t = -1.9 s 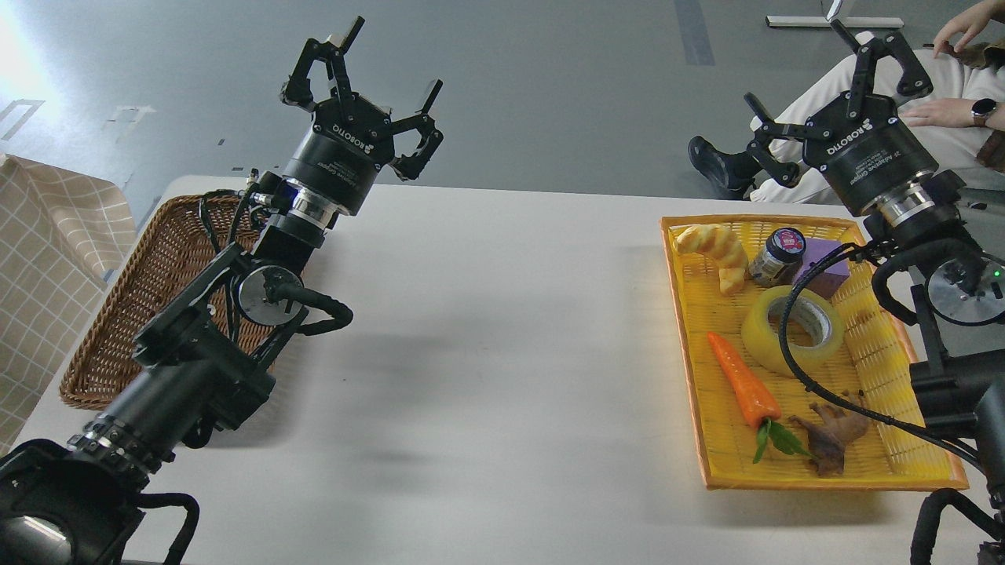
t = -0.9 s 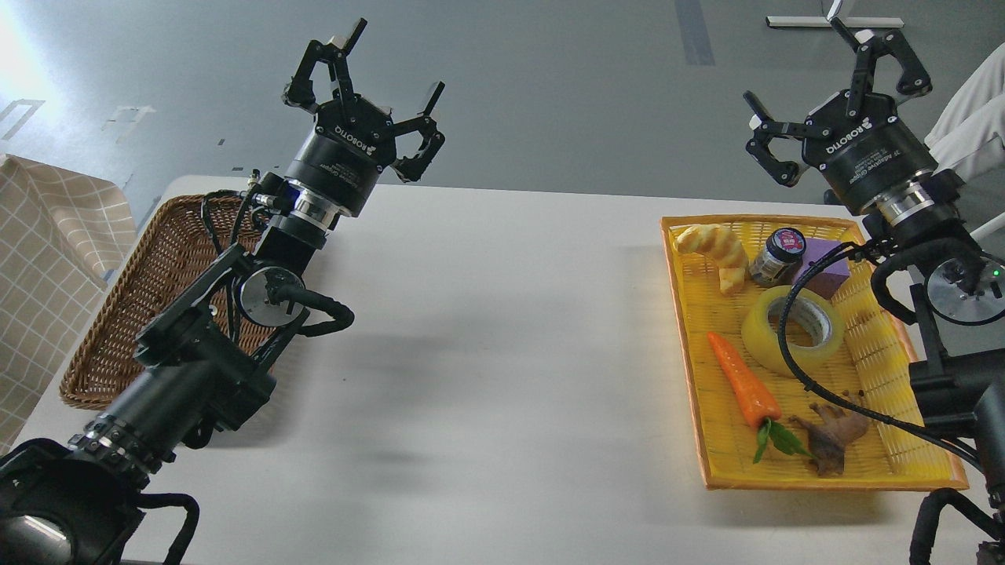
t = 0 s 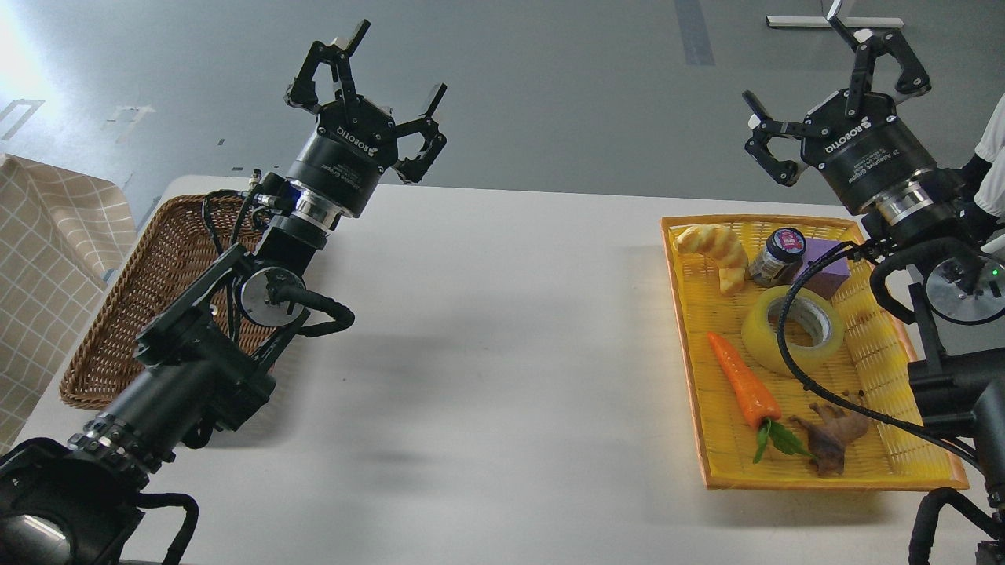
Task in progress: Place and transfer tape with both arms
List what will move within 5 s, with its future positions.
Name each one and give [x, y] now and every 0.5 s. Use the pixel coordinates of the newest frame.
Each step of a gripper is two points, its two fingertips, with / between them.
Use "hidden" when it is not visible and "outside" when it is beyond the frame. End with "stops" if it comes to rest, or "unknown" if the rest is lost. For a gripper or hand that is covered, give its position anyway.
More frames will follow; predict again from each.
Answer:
robot's right gripper: [836, 20]/[753, 86] [834, 24]/[753, 90] [834, 24]/[753, 90] [831, 27]/[751, 94] [834, 43]/[774, 119] [818, 105]/[807, 180] [825, 137]/[864, 182] [857, 168]/[906, 205] [868, 172]/[920, 208] [877, 181]/[937, 209] [847, 263]/[912, 279]

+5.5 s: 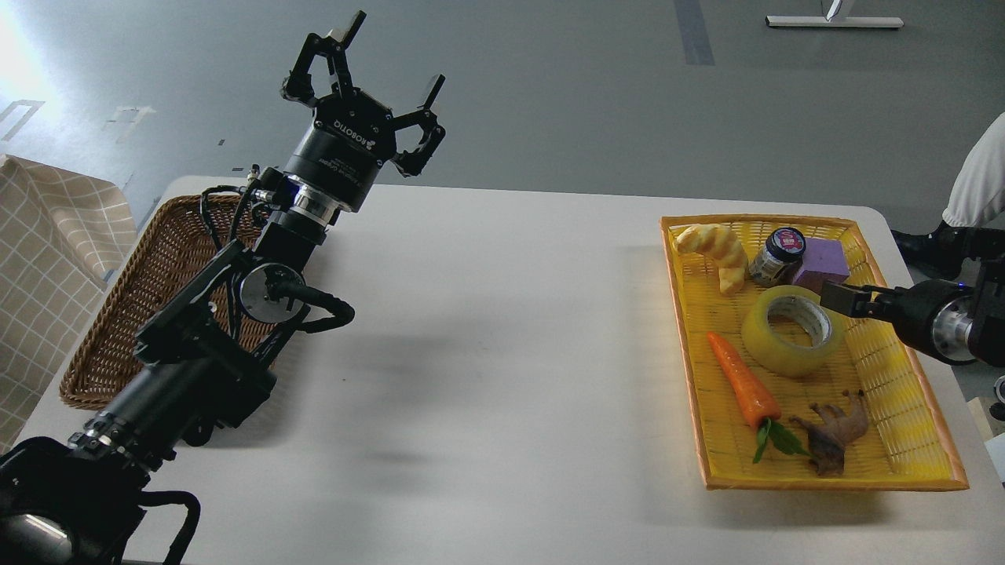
yellow tape roll: [793, 331] [793, 331] [793, 331] [793, 331] [790, 323] [786, 253] [707, 196] [588, 232] [532, 279] [513, 316] [508, 323]
robot's right gripper: [824, 288]/[884, 295] [809, 302]/[866, 309] [803, 318]/[849, 324] [802, 326]/[842, 330] [825, 330]/[825, 330] [823, 255]/[823, 255] [744, 167]/[744, 167] [602, 223]/[602, 223] [547, 277]/[547, 277] [537, 307]/[537, 307] [526, 320]/[526, 320]

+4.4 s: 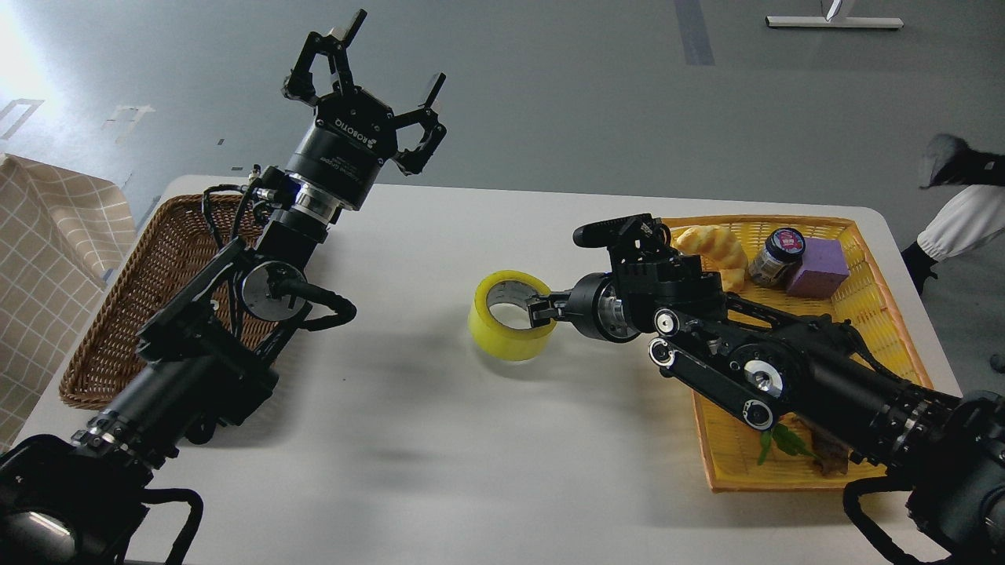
yellow tape roll: [513, 315] [509, 322] [504, 329] [501, 334] [504, 338] stops
robot's left gripper: [360, 16]/[433, 72] [361, 16]/[434, 72] [363, 16]/[436, 72] [363, 16]/[436, 71] [363, 16]/[436, 71] [362, 15]/[436, 71] [365, 20]/[437, 76] [359, 17]/[432, 73] [359, 16]/[431, 74] outside/[418, 59] outside/[446, 71]
robot's right gripper: [538, 305]/[538, 305] [526, 320]/[526, 320] [525, 320]/[525, 320] [523, 320]/[527, 319] [514, 323]/[549, 314] [496, 307]/[552, 297] [572, 233]/[622, 248] [734, 96]/[732, 156] outside/[820, 50] outside/[778, 26] outside/[775, 39]

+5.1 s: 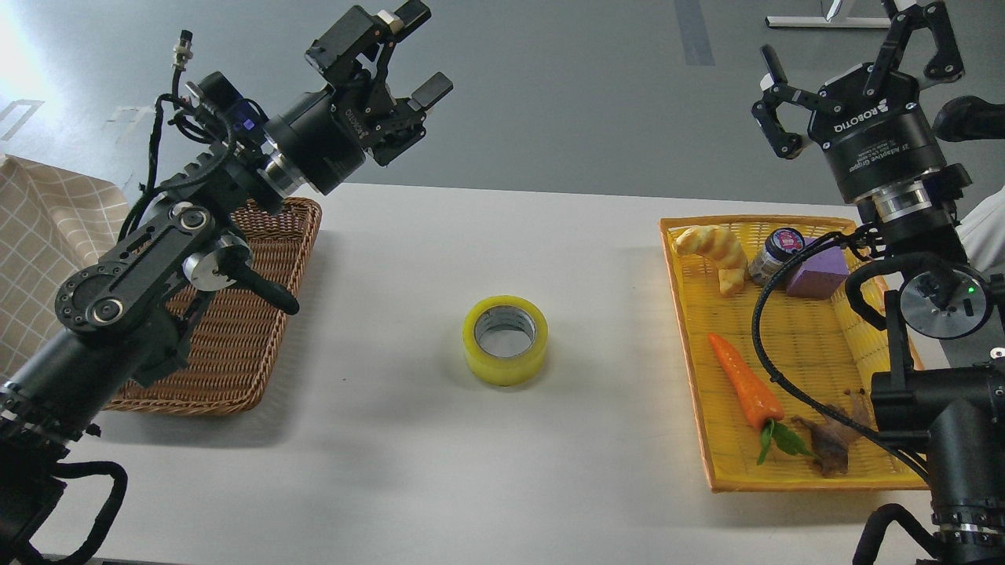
yellow tape roll: [506, 341] [506, 341] [506, 341] [506, 341] [506, 341] [506, 341] [506, 341] [511, 342] [481, 260] [358, 203] [266, 216]
robot's left gripper: [425, 14]/[439, 77] [491, 99]/[454, 99] [500, 235]/[457, 190] [504, 292]/[462, 250] [522, 315]/[480, 274] [518, 329]/[479, 290] [497, 324]/[467, 297] [493, 321]/[493, 321] [475, 226]/[475, 226] [319, 171]/[319, 171] [232, 201]/[232, 201]
robot's right gripper: outside/[775, 41] [868, 47]/[774, 100] [870, 66]/[778, 116] [868, 72]/[776, 121] [866, 81]/[776, 129] [865, 92]/[776, 138] [864, 100]/[775, 146] stops

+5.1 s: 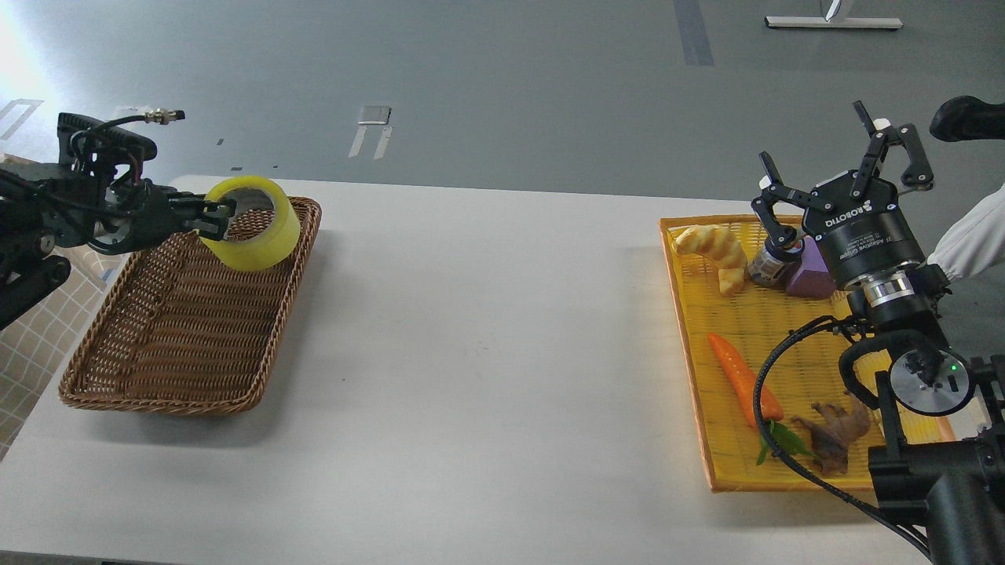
yellow tape roll: [250, 223] [215, 270] [203, 286] [202, 294] [201, 302] stops
robot's left gripper: [220, 211]/[220, 211] [191, 255]/[191, 255] [177, 272]/[177, 272] [176, 286]/[176, 286] [197, 291]/[148, 281] [210, 252]/[155, 247] [238, 53]/[199, 83] outside outside outside outside/[381, 25]
robot's right gripper: [859, 104]/[771, 149] [853, 105]/[767, 151] [853, 108]/[767, 154] [854, 109]/[767, 154] [855, 108]/[768, 154] [855, 109]/[768, 154] [859, 102]/[771, 147] [874, 53]/[779, 103] outside/[796, 47] outside/[782, 46] [821, 2]/[738, 66]

